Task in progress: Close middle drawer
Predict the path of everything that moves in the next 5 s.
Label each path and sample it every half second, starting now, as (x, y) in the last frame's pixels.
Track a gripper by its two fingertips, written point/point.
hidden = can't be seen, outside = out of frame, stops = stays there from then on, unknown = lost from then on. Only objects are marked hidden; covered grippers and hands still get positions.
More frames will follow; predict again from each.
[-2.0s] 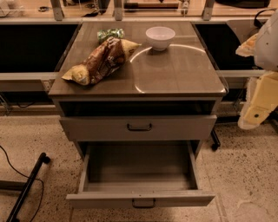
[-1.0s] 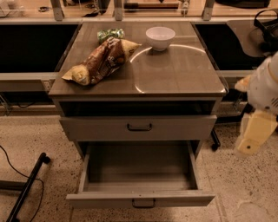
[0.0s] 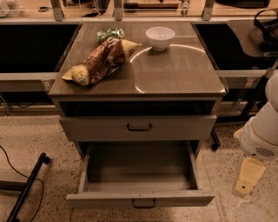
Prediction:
robot gripper: (235, 135)/(238, 194) (230, 139)/(233, 195) (227, 154)/(229, 204) (226, 176)/(225, 218) (230, 197)/(227, 220) (226, 205)/(222, 220) (224, 208)/(220, 220) (213, 209)/(210, 220) (207, 213)/(206, 220) (204, 217)/(204, 220) (202, 220)/(202, 220)

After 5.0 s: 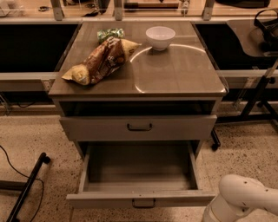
gray drawer with black handle: (141, 177) (141, 177) (141, 177) (141, 177) (141, 177) (141, 177) (141, 177) (141, 176) (141, 173) (140, 171) (140, 170)
robot gripper: (202, 220)/(202, 220) (197, 220)/(199, 220) (191, 220)/(196, 220) (187, 219)/(193, 220) (184, 215)/(190, 220) (180, 205)/(186, 210) (176, 201)/(182, 205) (176, 200)/(181, 204) (175, 196)/(180, 199) (174, 187)/(179, 191) (175, 179)/(180, 182)

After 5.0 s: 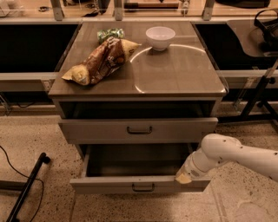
robot gripper: (175, 179)/(180, 182) (178, 179)/(183, 183) (186, 183)/(191, 188) (194, 201)/(200, 205) (194, 210)/(200, 215) (190, 216)/(195, 220) (187, 216)/(192, 220) (184, 211)/(189, 217) (183, 205)/(188, 211) (182, 198)/(187, 204) (180, 192)/(185, 197)

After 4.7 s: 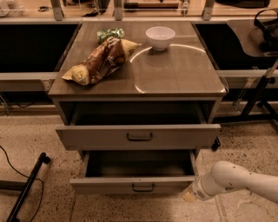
gray drawer with black handle: (140, 170) (140, 168) (140, 166) (140, 165) stops
robot gripper: (182, 196)/(186, 201) (180, 191)/(185, 196) (178, 185)/(184, 190) (178, 180)/(183, 185) (179, 175)/(184, 180) (182, 170)/(186, 175) (185, 170)/(190, 175) (189, 178)/(194, 184) (193, 193)/(198, 200) (191, 196)/(196, 203) (188, 203)/(193, 210)

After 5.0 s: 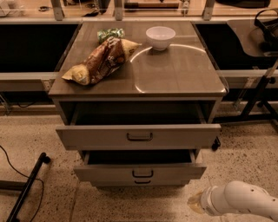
robot gripper: (188, 203)/(193, 210) (181, 201)/(186, 207) (176, 197)/(181, 202) (172, 193)/(177, 197) (173, 191)/(178, 195) (175, 190)/(181, 193) (174, 198)/(179, 201) (170, 204)/(175, 207) (165, 197)/(170, 200) (162, 191)/(167, 194) (162, 184)/(167, 187)

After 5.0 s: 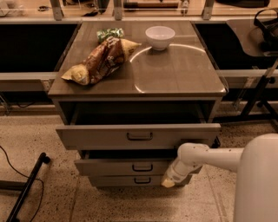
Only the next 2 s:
gray drawer with black handle: (140, 160) (140, 157) (140, 155) stops
robot gripper: (162, 184)/(167, 187) (161, 176)/(166, 179) (161, 168)/(166, 171) (161, 163)/(166, 166) (160, 162)/(165, 165)

